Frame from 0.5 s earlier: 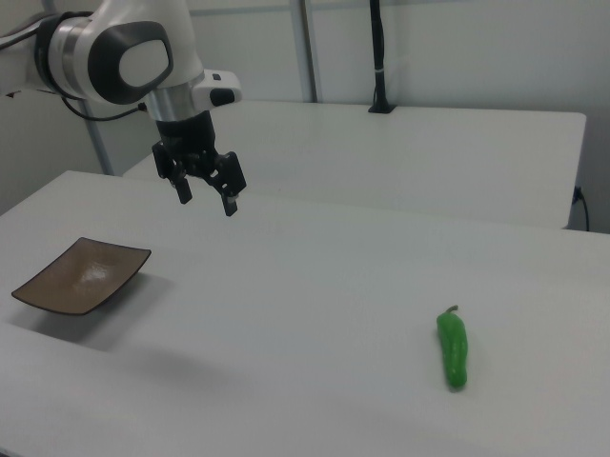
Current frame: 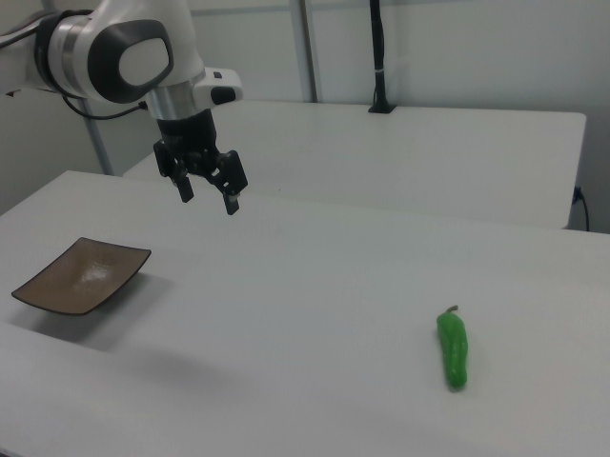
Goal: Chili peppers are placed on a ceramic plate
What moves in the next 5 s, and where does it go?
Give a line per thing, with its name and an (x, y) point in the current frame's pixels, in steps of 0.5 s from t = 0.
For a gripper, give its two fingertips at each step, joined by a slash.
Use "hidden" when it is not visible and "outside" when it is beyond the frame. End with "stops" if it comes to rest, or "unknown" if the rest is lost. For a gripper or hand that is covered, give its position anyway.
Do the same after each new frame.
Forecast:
green chili pepper: (454, 348) (454, 348) (454, 348) (454, 348) (454, 348) (454, 348) (454, 348) (455, 347) (460, 347) (461, 346) (438, 327)
gripper: (233, 211)/(191, 201) (245, 203)/(203, 195) (316, 212)/(271, 213) (377, 214)/(331, 217) (428, 258)/(382, 259) (449, 294)/(403, 292) (476, 316)/(429, 313) (482, 334)/(435, 330) (481, 342)/(448, 339) (476, 341)/(455, 339) (470, 327)/(449, 323)

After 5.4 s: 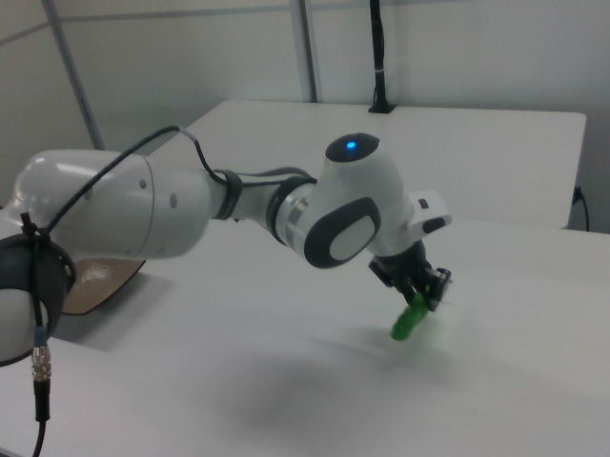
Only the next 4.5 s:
green chili pepper: (417, 309) (343, 282) (268, 255) (193, 228) (143, 247) (95, 270) (67, 281) stops
gripper: (434, 307)/(414, 302) (368, 275)/(350, 268) (287, 247)/(271, 239) (208, 230)/(194, 221) (134, 221)/(120, 213) (80, 245)/(65, 238) (86, 250)/(54, 236) (97, 253)/(60, 247) (152, 234)/(112, 233) (204, 235)/(164, 229)

